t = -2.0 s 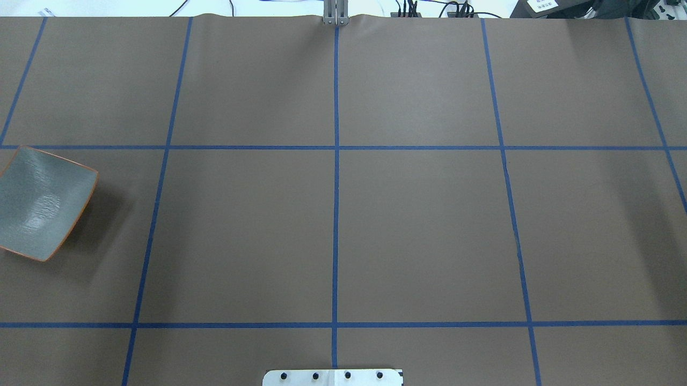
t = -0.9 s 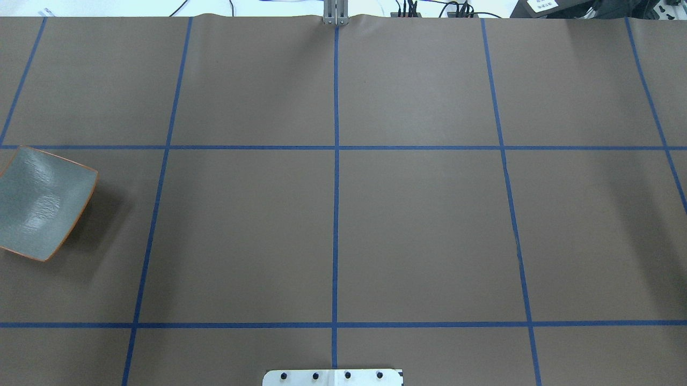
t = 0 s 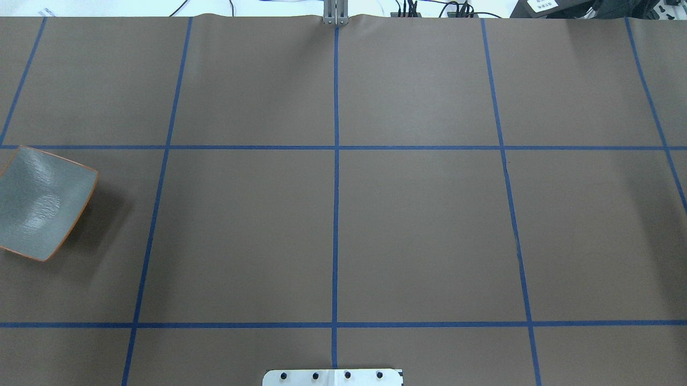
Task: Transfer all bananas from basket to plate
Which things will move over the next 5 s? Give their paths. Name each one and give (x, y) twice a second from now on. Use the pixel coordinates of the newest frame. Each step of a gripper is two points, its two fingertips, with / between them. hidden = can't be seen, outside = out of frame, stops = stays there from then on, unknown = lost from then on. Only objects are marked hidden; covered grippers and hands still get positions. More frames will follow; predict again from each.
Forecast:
yellow banana: hidden hidden hidden hidden hidden hidden hidden hidden (679, 76) (655, 82) (547, 82)
robot's right gripper: outside outside outside outside outside outside outside outside outside (623, 56)/(641, 57) (515, 49)/(534, 57)

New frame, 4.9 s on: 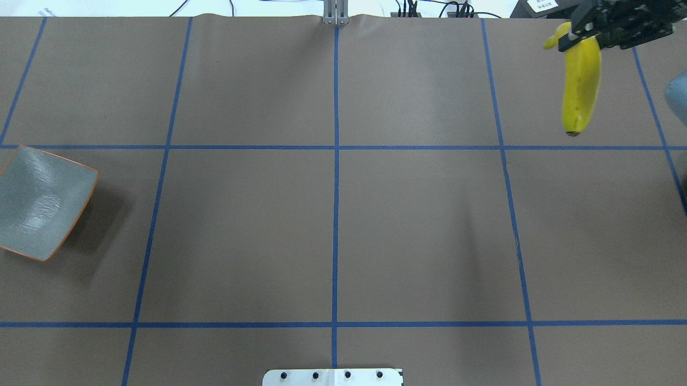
yellow banana: (580, 78) (440, 96) (370, 107) (330, 122) (316, 132) (305, 142) (302, 148) (299, 144) (284, 148) (169, 162) (78, 179)
robot's left gripper: outside (64, 43)/(93, 31) (207, 89)/(239, 82) (250, 125)/(280, 125) (274, 157)/(304, 162) (281, 167)/(310, 173) (298, 173)/(310, 176) (295, 174)/(307, 177) (252, 191)/(262, 193) (161, 193)/(171, 194) (74, 208)/(85, 212)
robot's right gripper: (543, 48)/(562, 55) (432, 58)/(451, 68) (362, 61)/(381, 76) (331, 78)/(350, 92) (306, 90)/(327, 104) (297, 97)/(318, 111) (295, 99)/(316, 112) (290, 77)/(337, 105) (341, 64)/(386, 93) (427, 82)/(469, 98) (503, 92)/(546, 96)

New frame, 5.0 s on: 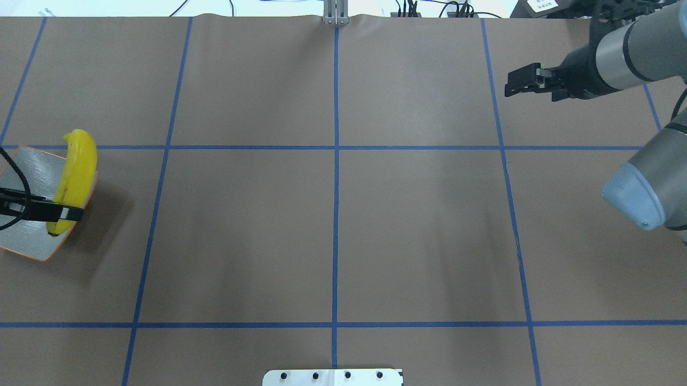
yellow banana: (75, 180) (46, 188) (35, 193) (25, 206) (35, 201) stops
robot's left gripper: (72, 209)/(83, 213) (38, 216)/(49, 221) (27, 216)/(40, 223) (8, 199)/(38, 216) outside/(27, 170) (0, 150)/(27, 164) stops
robot's right gripper: (506, 92)/(549, 96) (593, 100)/(634, 92) (657, 101)/outside outside outside outside outside outside outside outside outside

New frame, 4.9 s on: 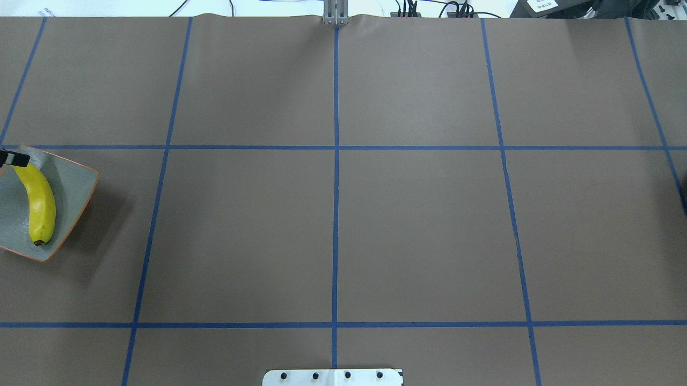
large yellow banana: hidden hidden (673, 58) (583, 79) (494, 101) (411, 122) (381, 136) (351, 150) (325, 162) (321, 162) (317, 162)
robot's left gripper: outside/(27, 161) (10, 137)/(38, 149) (49, 113)/(77, 119) (147, 105)/(175, 104) (240, 128)/(270, 131) (284, 148)/(314, 156) (302, 169)/(331, 181) (309, 176)/(338, 190) (322, 178)/(345, 186) (328, 181)/(344, 185) (323, 182)/(338, 186)
robot's right gripper: outside outside (685, 77)/outside (588, 67)/(606, 69) (482, 68)/(499, 75) (400, 97)/(419, 108) (347, 120)/(366, 130) (326, 134)/(347, 145) (311, 139)/(333, 150) (309, 135)/(332, 146) (321, 96)/(369, 123)

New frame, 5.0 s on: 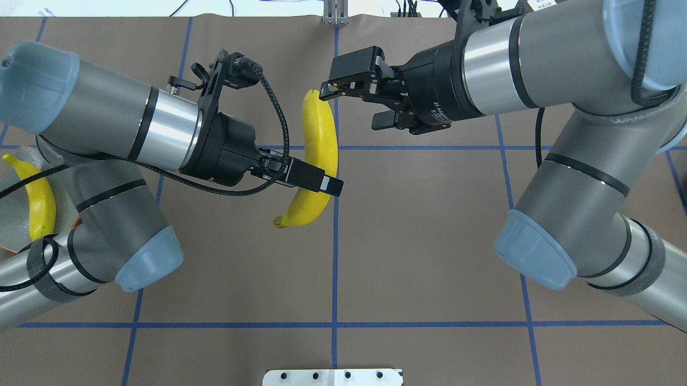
large yellow banana: (317, 162) (228, 174) (139, 182) (86, 184) (60, 186) (45, 187) stops
robot's left gripper: (322, 182)/(337, 186) (254, 201)/(267, 204) (150, 194)/(163, 193) (88, 197)/(103, 195) (58, 196)/(76, 196) (47, 194)/(72, 196) (29, 166)/(68, 173) (36, 147)/(72, 154) (38, 145)/(74, 152) stops
robot's right gripper: (323, 95)/(371, 122) (396, 85)/(437, 108) (479, 98)/(519, 109) (579, 107)/(621, 107) (663, 108)/outside (684, 104)/outside outside outside outside outside outside

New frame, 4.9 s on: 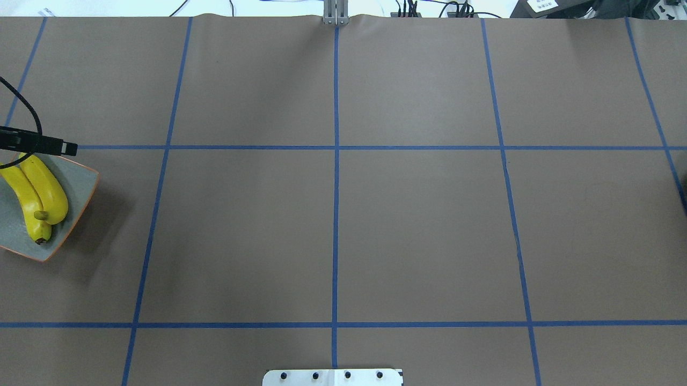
greenish yellow banana: hidden hidden hidden hidden hidden hidden hidden (675, 9) (660, 25) (581, 39) (472, 50)
robot's left gripper: (38, 142)/(74, 149) (37, 141)/(74, 149) (38, 141)/(74, 148) (38, 141)/(75, 149) (40, 141)/(76, 149) (41, 141)/(77, 149) (78, 132)/(112, 135) (158, 143)/(191, 142) (213, 151)/(246, 150) (254, 156)/(290, 153) (282, 163)/(319, 159)
robot's right gripper: outside outside outside outside outside outside outside outside (668, 35)/outside (571, 33)/(589, 48) (457, 52)/(474, 70)

